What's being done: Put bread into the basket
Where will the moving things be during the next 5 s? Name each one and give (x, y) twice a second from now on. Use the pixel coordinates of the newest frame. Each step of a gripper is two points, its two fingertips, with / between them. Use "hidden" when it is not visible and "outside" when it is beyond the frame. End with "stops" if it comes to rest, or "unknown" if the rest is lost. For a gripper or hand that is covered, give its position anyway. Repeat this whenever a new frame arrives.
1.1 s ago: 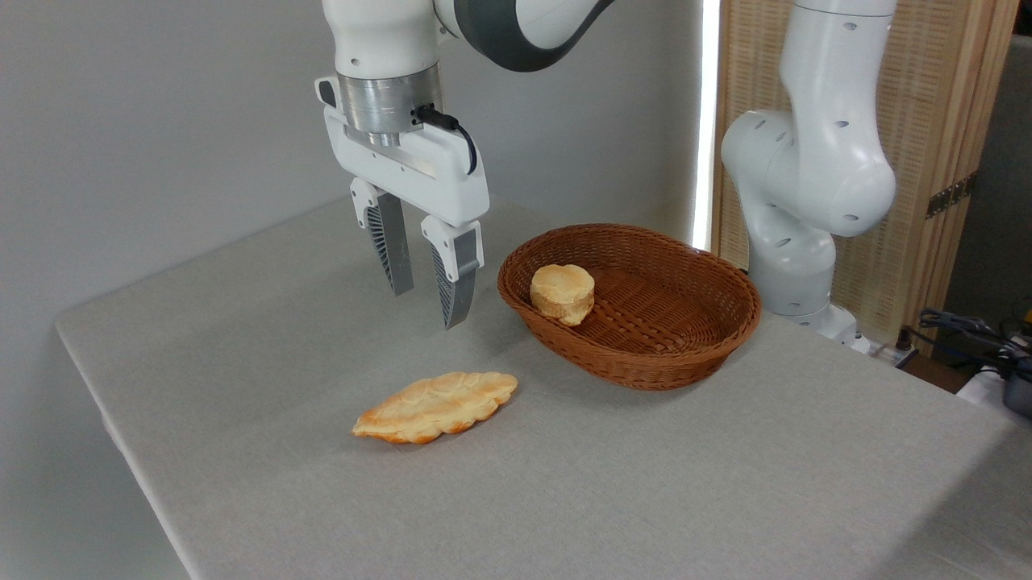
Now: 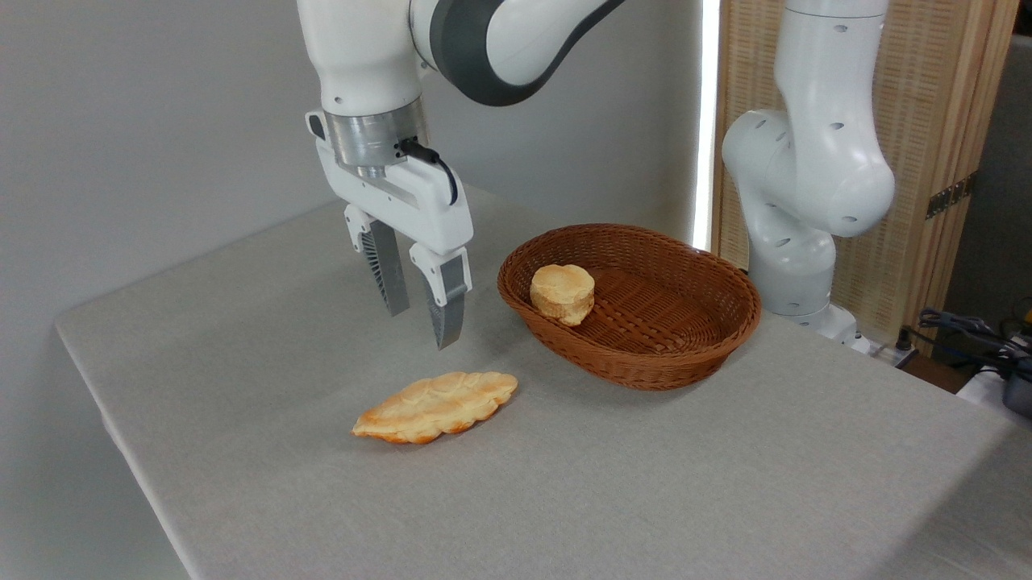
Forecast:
long golden pastry bread: (435, 406) (435, 406) (435, 406) (435, 406) (435, 406) (430, 398) (421, 386) (425, 357) (487, 283) (568, 283) (608, 311)
robot gripper: (397, 314)/(443, 348) (402, 340)/(443, 379) (419, 361)/(451, 405) (419, 378)/(447, 422) (421, 391)/(447, 433) (416, 387)/(443, 426) (405, 371)/(434, 408) (406, 340)/(439, 374) (460, 267)/(505, 297) (535, 266)/(583, 288) (550, 271)/(603, 294)

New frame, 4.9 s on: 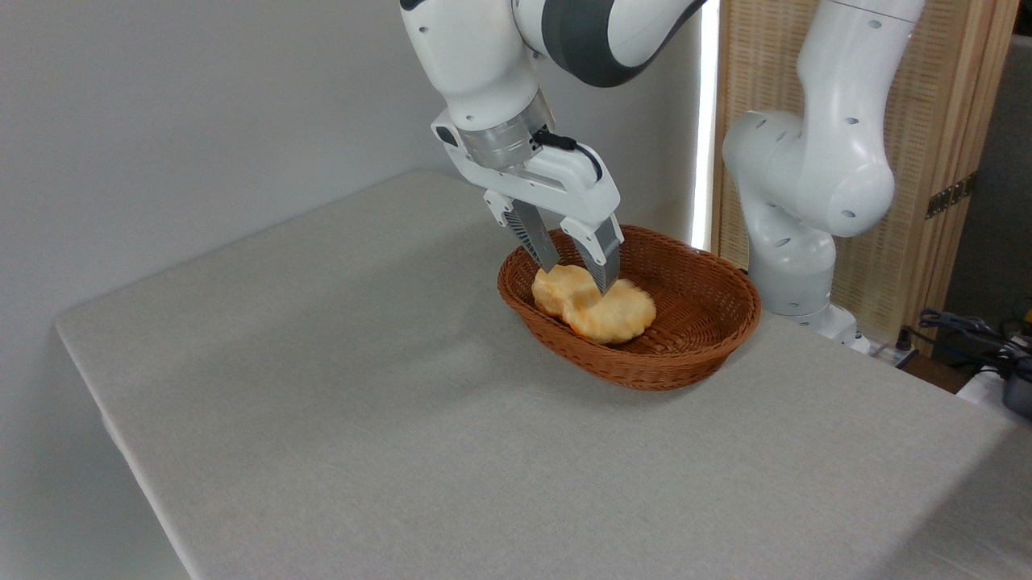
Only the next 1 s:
robot gripper: (552, 271)/(605, 293) (543, 272)/(597, 295) (443, 269)/(498, 300)

